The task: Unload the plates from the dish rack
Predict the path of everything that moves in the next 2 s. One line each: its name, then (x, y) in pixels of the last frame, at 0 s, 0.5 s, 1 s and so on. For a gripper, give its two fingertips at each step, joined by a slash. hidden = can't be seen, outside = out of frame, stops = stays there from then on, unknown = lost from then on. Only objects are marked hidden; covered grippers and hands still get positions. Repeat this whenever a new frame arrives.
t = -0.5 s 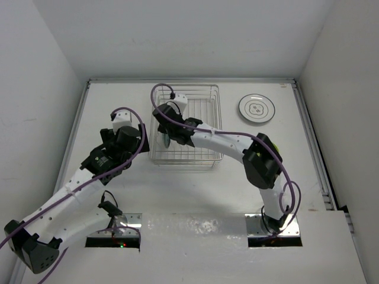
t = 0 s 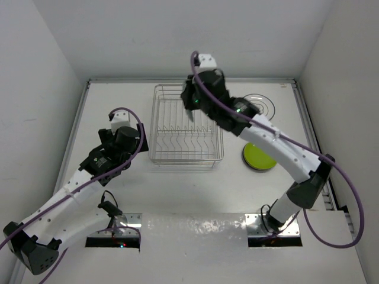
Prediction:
blue patterned plate: (188, 102) (242, 136) (263, 152) (261, 153) (260, 153)
robot's left gripper: (116, 142)/(141, 138) (116, 142)/(141, 138) (116, 142)/(141, 138) (116, 142)/(140, 138) (99, 141)/(122, 132)
robot's right gripper: (184, 94)/(185, 94) (254, 135)/(255, 135) (247, 143)/(256, 141) (242, 140)/(264, 136) (266, 143)/(292, 142)

